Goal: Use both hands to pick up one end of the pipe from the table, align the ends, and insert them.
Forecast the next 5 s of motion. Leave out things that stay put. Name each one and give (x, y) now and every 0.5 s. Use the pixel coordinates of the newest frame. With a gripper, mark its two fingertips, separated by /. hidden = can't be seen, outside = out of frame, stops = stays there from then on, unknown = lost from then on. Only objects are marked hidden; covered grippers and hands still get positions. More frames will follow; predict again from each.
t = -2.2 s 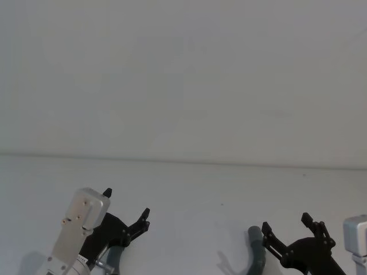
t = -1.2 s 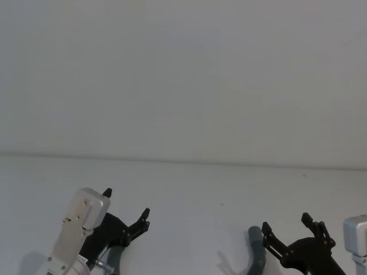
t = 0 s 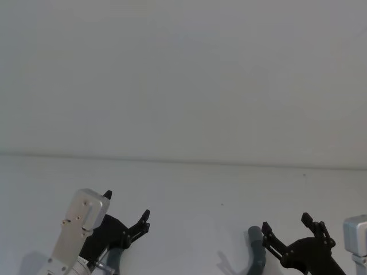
robot's left gripper: (112, 193)/(148, 213) (110, 216)/(147, 231) (100, 237)/(138, 248) (81, 238)/(121, 246) (83, 234)/(123, 240) (86, 238)/(125, 245) (95, 235)/(131, 246) (104, 236)/(139, 250) (108, 238)/(143, 252) (108, 235)/(143, 248) (107, 240)/(143, 250)

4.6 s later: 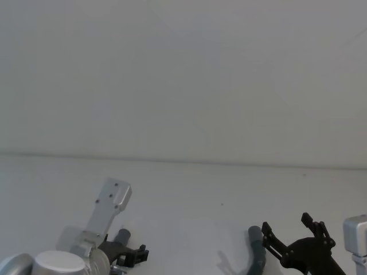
robot's left gripper: (108, 235)/(143, 248) (107, 241)/(143, 251) (102, 245)/(139, 255) (104, 248)/(134, 256) (105, 249)/(132, 256) (106, 250)/(129, 256) (108, 250)/(127, 256) (109, 251)/(126, 255) stops
robot's right gripper: (263, 225)/(302, 214) (263, 225)/(302, 214) (263, 225)/(302, 214) (263, 225)/(302, 214) (263, 225)/(302, 214) (263, 225)/(302, 214) (263, 225)/(302, 214) (263, 225)/(302, 214) (258, 231)/(296, 221) (253, 246)/(291, 235) (250, 249)/(287, 236)

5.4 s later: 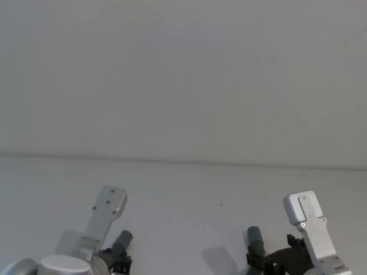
robot's right gripper: (249, 248)/(286, 236) (250, 251)/(288, 241) (247, 255)/(284, 244) (245, 258)/(282, 249) (242, 259)/(280, 251) (238, 259)/(276, 253) (238, 257)/(276, 252) (238, 256)/(276, 252) (241, 258)/(275, 254) (249, 258)/(267, 256) (254, 258)/(263, 257)

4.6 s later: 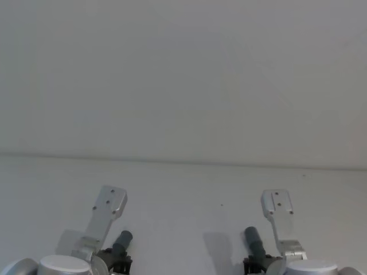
gray hose with white connector: (117, 252) (117, 252) (120, 243) (129, 214) (143, 193) (149, 194) (154, 194) (157, 195) (156, 194) (158, 194) (157, 201)
gray hose with open socket: (259, 254) (259, 254) (259, 254) (259, 254) (259, 254) (258, 244) (257, 234) (254, 226) (246, 226) (241, 228) (240, 228)
robot's left gripper: (112, 252)/(123, 255) (112, 252)/(123, 255) (116, 242)/(127, 246) (123, 214)/(133, 220) (137, 192)/(146, 200) (151, 189)/(159, 198) (155, 191)/(161, 201) (155, 192)/(160, 203) (154, 190)/(158, 202) (157, 189)/(160, 201) (158, 197)/(160, 210)
robot's right gripper: (252, 258)/(265, 257) (254, 258)/(263, 257) (254, 258)/(263, 257) (254, 258)/(263, 258) (254, 258)/(263, 258) (254, 254)/(263, 253) (254, 239)/(262, 237) (249, 231)/(257, 228) (242, 233)/(249, 228) (237, 237)/(244, 231) (238, 238)/(244, 231)

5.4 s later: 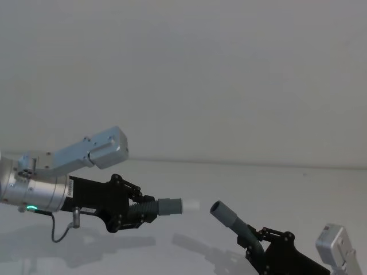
gray hose with white connector: (154, 207) (151, 207) (151, 207) (151, 209) (152, 206) (153, 204) (155, 205) (155, 205) (159, 204) (159, 202) (157, 197)
robot's left gripper: (154, 204)/(155, 216) (150, 202)/(151, 215) (151, 204)/(151, 216) (151, 205)/(150, 218) (150, 201)/(150, 214) (153, 201)/(152, 214) (154, 201)/(153, 214) (154, 201)/(153, 214) (158, 201)/(156, 213) (159, 198)/(156, 210) (156, 193)/(153, 205)

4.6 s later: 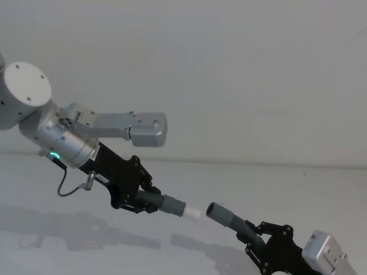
gray hose with white connector: (159, 201) (157, 195) (162, 192) (166, 194) (167, 194) (168, 195) (169, 194) (170, 193) (169, 193) (170, 193) (174, 189)
gray hose with open socket: (239, 225) (239, 225) (237, 227) (237, 225) (238, 224) (238, 223) (238, 225) (237, 226) (237, 223) (238, 219) (237, 214)
robot's left gripper: (158, 197)/(156, 209) (157, 191)/(154, 203) (161, 188)/(158, 200) (166, 189)/(163, 202) (168, 191)/(164, 203) (167, 189)/(163, 201) (166, 186)/(162, 198) (168, 188)/(165, 200) (169, 190)/(166, 202) (169, 190)/(166, 202) (173, 185)/(169, 197)
robot's right gripper: (237, 234)/(243, 226) (237, 235)/(242, 226) (236, 236)/(241, 228) (235, 234)/(241, 225) (236, 232)/(241, 224) (237, 233)/(242, 224) (237, 236)/(242, 227) (236, 236)/(241, 227) (236, 232)/(241, 223) (237, 228)/(242, 219) (238, 224)/(243, 215)

